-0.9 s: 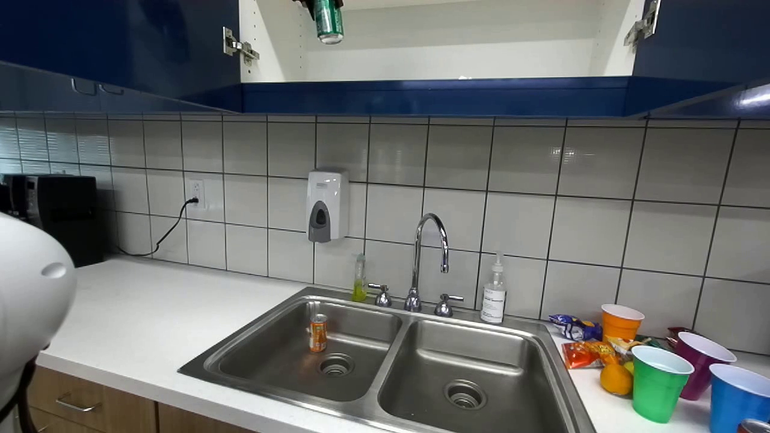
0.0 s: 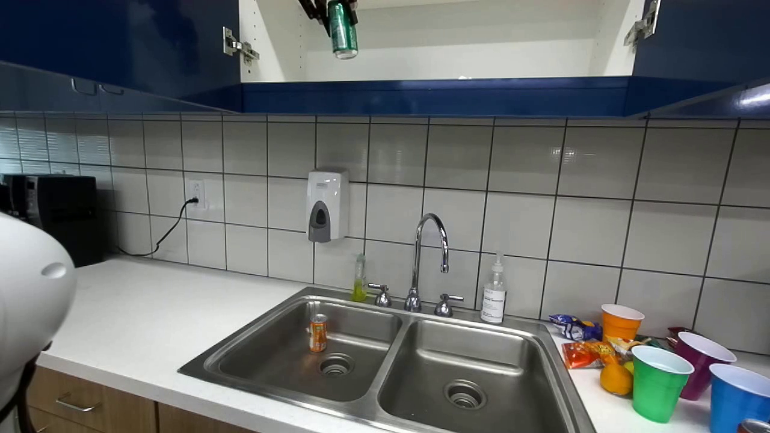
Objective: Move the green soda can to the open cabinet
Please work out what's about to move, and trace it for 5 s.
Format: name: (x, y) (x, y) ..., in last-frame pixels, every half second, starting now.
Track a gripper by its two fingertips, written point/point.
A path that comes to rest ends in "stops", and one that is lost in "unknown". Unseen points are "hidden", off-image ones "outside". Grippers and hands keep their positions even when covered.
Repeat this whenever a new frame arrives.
green soda can: (342, 30) (351, 36) (357, 41) (364, 46) (371, 51) (376, 55) (379, 58) stops
gripper: (356, 25)/(335, 35) (364, 32)/(343, 42) (370, 37)/(349, 47) (377, 43)/(356, 53) (383, 47)/(363, 57) (389, 52)/(369, 62) (393, 56)/(374, 66) (396, 56)/(374, 67) (399, 56)/(370, 68) (384, 51)/(355, 61) (364, 33)/(333, 44)

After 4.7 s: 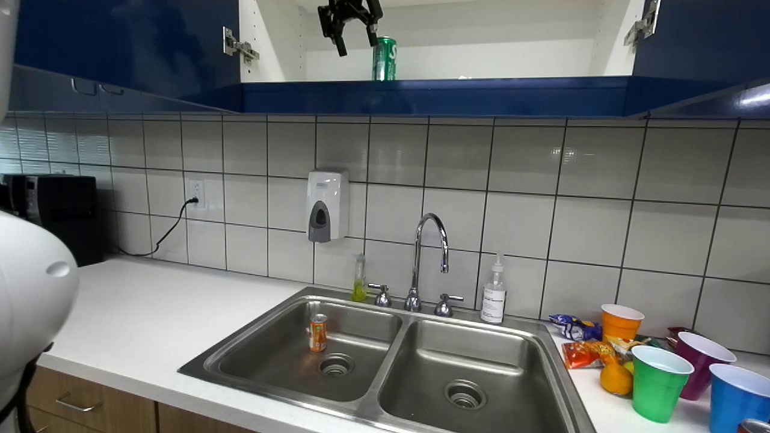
gripper: (374, 45)/(345, 55) (349, 21)/(316, 33) outside/(271, 10) outside/(236, 5) (261, 24)/(223, 38) (246, 48)/(208, 62) (252, 66)/(216, 81) (265, 100)/(231, 114) (284, 144)/(250, 154) (293, 177)/(260, 183) (293, 184)/(260, 189)

